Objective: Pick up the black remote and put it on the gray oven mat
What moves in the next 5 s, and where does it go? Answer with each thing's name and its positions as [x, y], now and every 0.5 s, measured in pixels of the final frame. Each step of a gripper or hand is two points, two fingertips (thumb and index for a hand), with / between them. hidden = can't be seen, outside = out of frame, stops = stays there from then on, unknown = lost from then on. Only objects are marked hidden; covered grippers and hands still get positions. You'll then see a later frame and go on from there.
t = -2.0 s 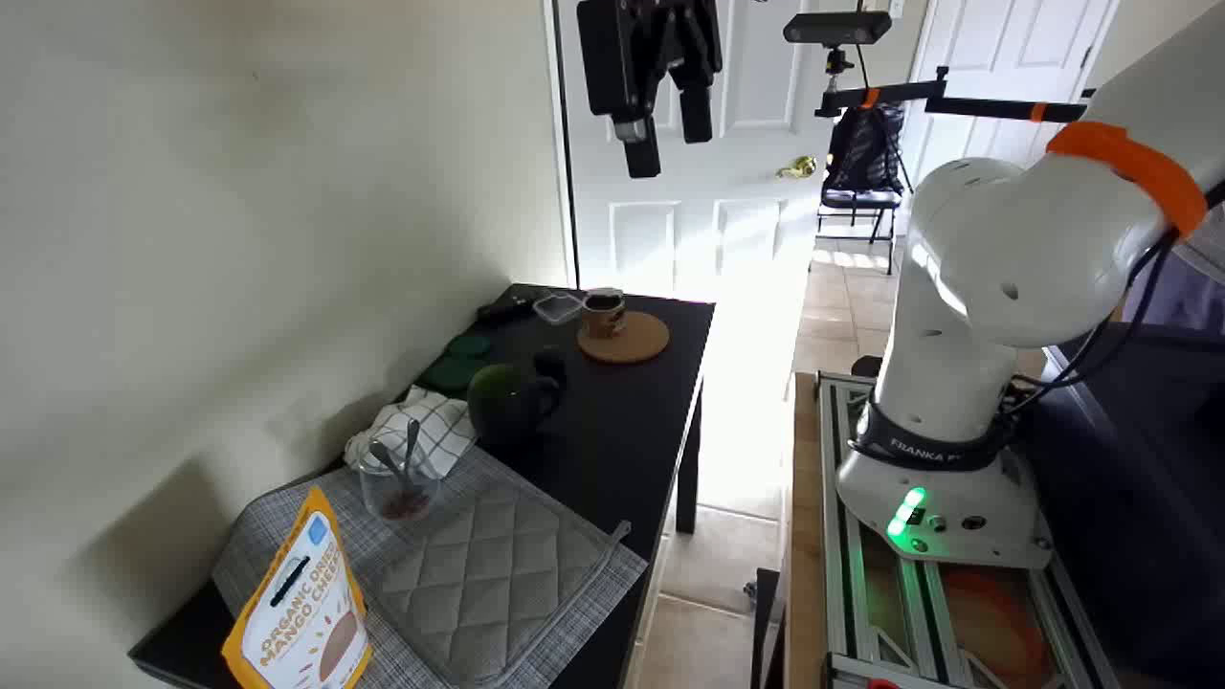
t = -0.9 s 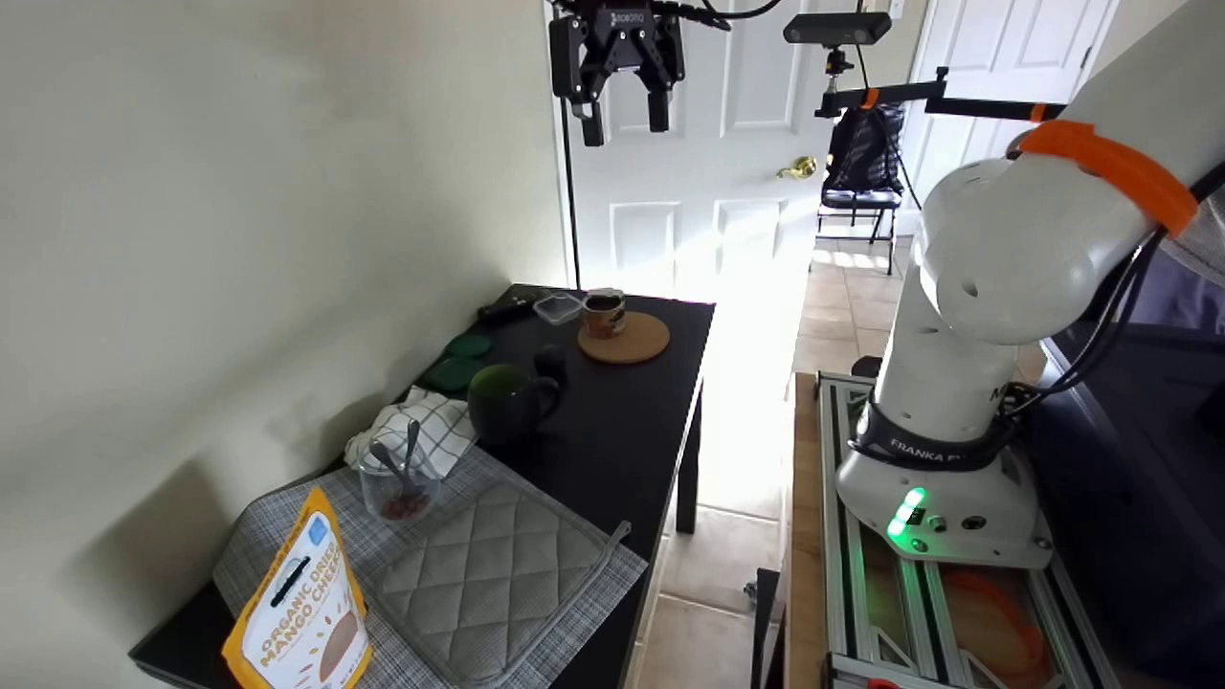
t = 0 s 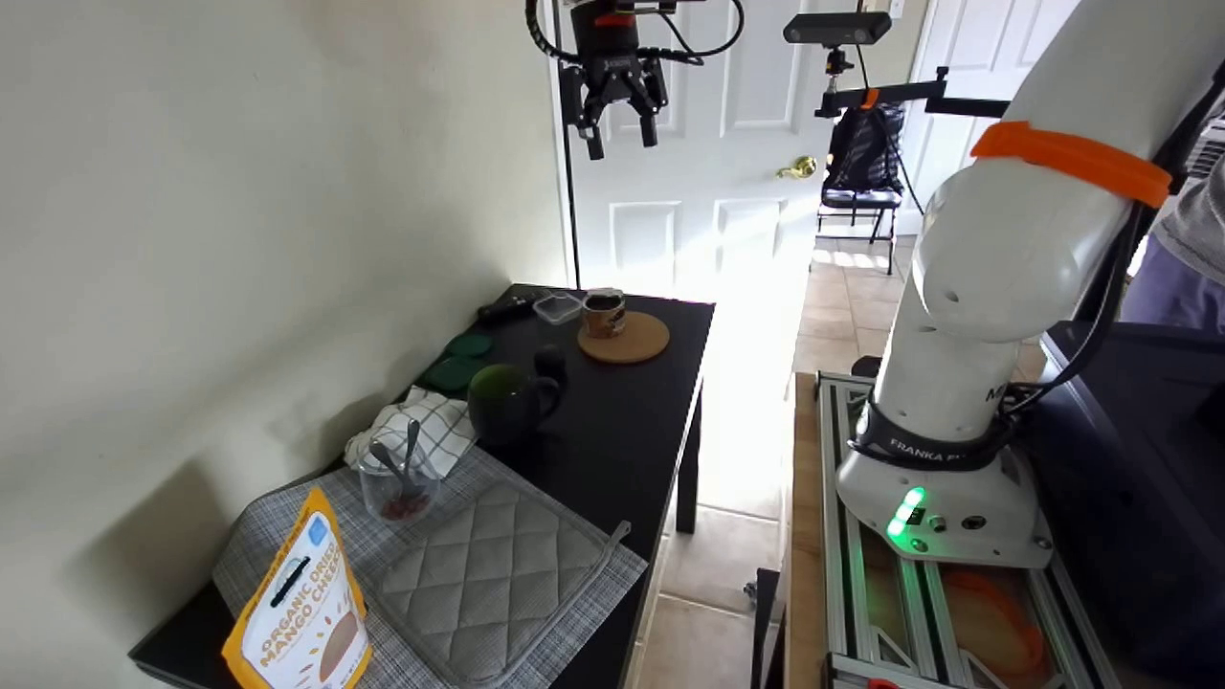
human hand: outside outside outside [1160, 101]/[1152, 115] outside outside [1144, 116]/[1131, 130] [1094, 102]/[1074, 106] [1069, 148]/[1055, 159] [1076, 157]/[1062, 167] outside
gripper: [650, 146]/[602, 160] [623, 160]/[592, 160] [610, 161]/[581, 162] [572, 185]/[554, 203] [587, 239]/[567, 252] [580, 236]/[560, 249] [545, 223]/[533, 241] [543, 242]/[540, 256] [543, 250]/[539, 265] [541, 271]/[534, 288] [528, 278]/[520, 296]

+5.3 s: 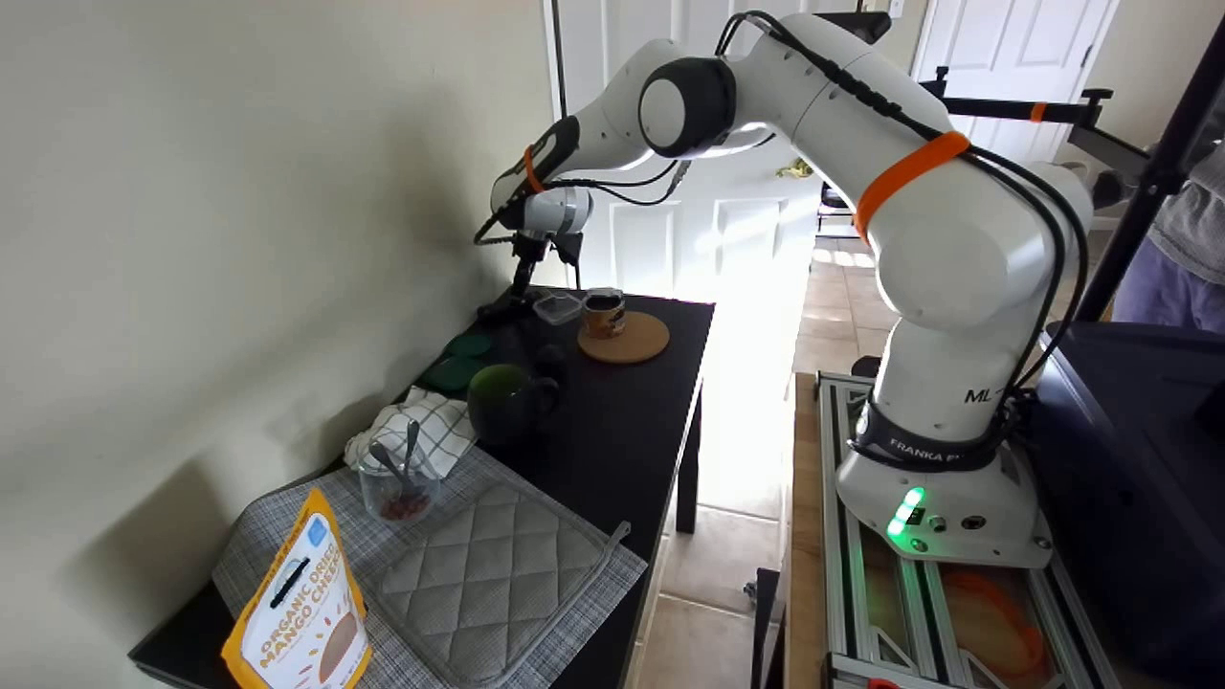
black remote: [507, 308] [512, 305] [517, 302] [521, 279] [527, 265] [542, 279] [565, 290] [566, 316] [537, 392] [508, 468] [490, 520]
gripper: [522, 288]/[516, 307] [519, 301]/[517, 316] [522, 306]/[522, 312] [525, 285]/[526, 291] [523, 271]/[528, 275] [536, 292]/[543, 296] [571, 294]/[578, 299] [573, 324]/[584, 328] [562, 390]/[578, 394] [513, 452]/[531, 459] [497, 507]/[513, 515]

